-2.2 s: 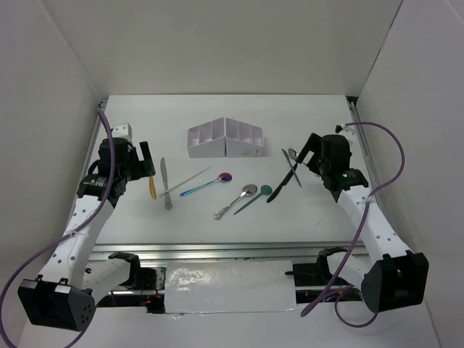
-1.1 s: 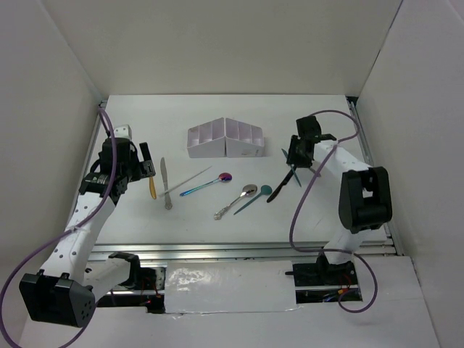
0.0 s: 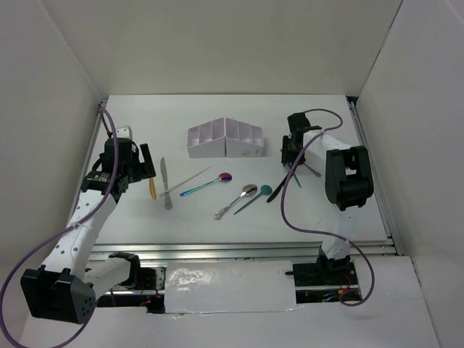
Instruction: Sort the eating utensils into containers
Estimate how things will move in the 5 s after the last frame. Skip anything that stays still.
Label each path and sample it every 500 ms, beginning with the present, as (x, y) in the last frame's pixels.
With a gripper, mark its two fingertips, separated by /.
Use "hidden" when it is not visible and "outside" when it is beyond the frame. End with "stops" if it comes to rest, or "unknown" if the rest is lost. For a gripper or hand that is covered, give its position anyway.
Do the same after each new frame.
teal plastic knife: (291, 167) (286, 169) (284, 168) (282, 167) (280, 158) (272, 141) (259, 125) (253, 109) (247, 101) (247, 94) (247, 88)
robot's left gripper: (124, 174)/(150, 168) (123, 173)/(149, 167) (122, 174)/(149, 167) (123, 174)/(149, 168) (124, 176)/(150, 169) (127, 169)/(154, 163) (131, 169)/(157, 164) (133, 167)/(158, 162) (134, 165)/(159, 159) stops
robot's right gripper: (284, 164)/(292, 165) (283, 166)/(288, 167) (281, 169)/(286, 169) (282, 169)/(283, 169) (282, 161)/(284, 161) (274, 143)/(275, 143) (257, 127)/(258, 127) (252, 109)/(253, 109) (246, 103)/(247, 102) (243, 93)/(244, 93) (243, 91)/(245, 90)

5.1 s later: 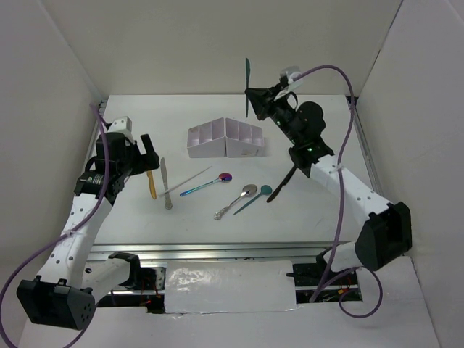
teal plastic knife: (247, 87) (260, 99) (247, 109) (234, 104) (231, 112) (232, 120) (236, 128) stops
robot's right gripper: (247, 89)/(248, 89) (269, 103)/(271, 103) (241, 113)/(242, 113) (233, 106)/(235, 106) (232, 109)/(233, 108) (234, 107)/(247, 104) (291, 108)/(306, 112) (295, 154)/(312, 158) (297, 161)/(309, 163) (299, 158)/(306, 160) (301, 162)/(307, 163)

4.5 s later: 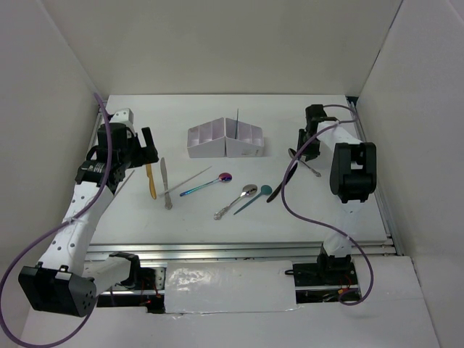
small silver spoon: (303, 162) (303, 162) (303, 161) (304, 161) (304, 160) (304, 160) (304, 160) (304, 160) (303, 159) (299, 143) (277, 116)
robot's right gripper: (299, 158)/(306, 160) (302, 162)/(307, 163) (302, 161)/(307, 162) (300, 160)/(304, 161) (293, 160)/(297, 161) (290, 147)/(308, 150) (284, 152)/(300, 151) (288, 152)/(299, 151) (295, 151)/(296, 151) (295, 140)/(295, 140) (277, 89)/(277, 89)

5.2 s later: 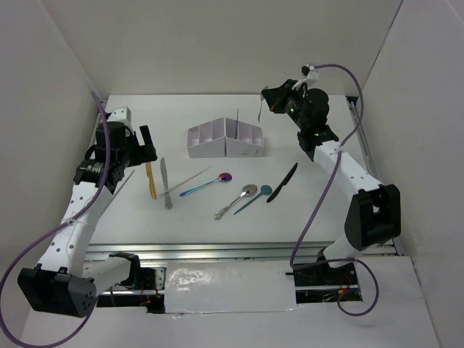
small silver spoon: (262, 103) (253, 112) (247, 121) (246, 140) (248, 143) stops
black knife: (283, 182) (283, 182) (283, 182) (283, 182) (283, 182) (283, 182) (281, 181) (279, 179) (280, 168) (274, 148) (250, 110)
robot's left gripper: (127, 154)/(154, 149) (127, 154)/(154, 149) (127, 155)/(154, 149) (128, 156)/(155, 151) (129, 159)/(156, 154) (130, 162)/(156, 157) stops
robot's right gripper: (264, 90)/(264, 90) (254, 95)/(254, 95) (251, 108)/(251, 108) (256, 103)/(268, 106) (280, 154)/(294, 161) (275, 186)/(286, 193) (276, 180)/(283, 184) (277, 180)/(279, 182) (281, 171)/(284, 172) (278, 149)/(281, 150) (246, 114)/(249, 113)

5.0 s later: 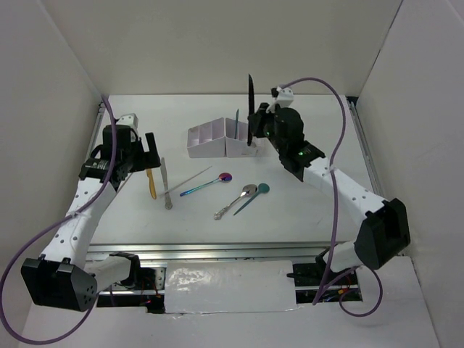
teal plastic knife: (236, 128) (236, 128) (236, 128) (236, 128) hidden (237, 137) stops
black knife: (251, 110) (242, 105) (233, 99) (233, 104) (232, 110) (229, 125) stops
robot's left gripper: (133, 162)/(159, 158) (132, 159)/(158, 154) (133, 159)/(159, 155) (133, 160)/(159, 155) (133, 160)/(159, 155) (137, 161)/(162, 156) (133, 186)/(159, 181) (133, 193)/(158, 189) (136, 191)/(161, 186) stops
robot's right gripper: (250, 116)/(253, 116) (219, 104)/(222, 104) (227, 99)/(230, 99) (232, 109)/(235, 109) (228, 112)/(238, 112) (236, 107)/(253, 107) (244, 163)/(263, 166) (241, 178)/(261, 181) (247, 187)/(265, 190) (246, 201)/(258, 204) (234, 198)/(246, 203)

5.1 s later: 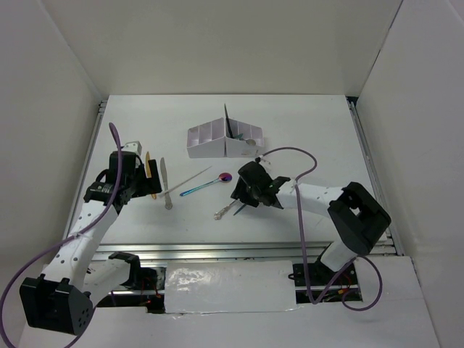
large ornate silver spoon: (236, 201) (235, 199) (229, 191) (232, 189) (237, 189) (244, 182) (253, 166) (246, 121) hidden hidden hidden
robot's left gripper: (134, 189)/(160, 184) (134, 188)/(160, 184) (138, 189)/(163, 185) (143, 189)/(168, 188) stops
robot's right gripper: (232, 195)/(243, 200) (227, 195)/(237, 200) (226, 187)/(236, 192) (233, 182)/(241, 188) (241, 183)/(242, 184) (251, 186)/(251, 186) (261, 157)/(261, 157) (254, 99)/(254, 99) (265, 102)/(265, 102) (274, 117)/(274, 117) (268, 122)/(268, 122)

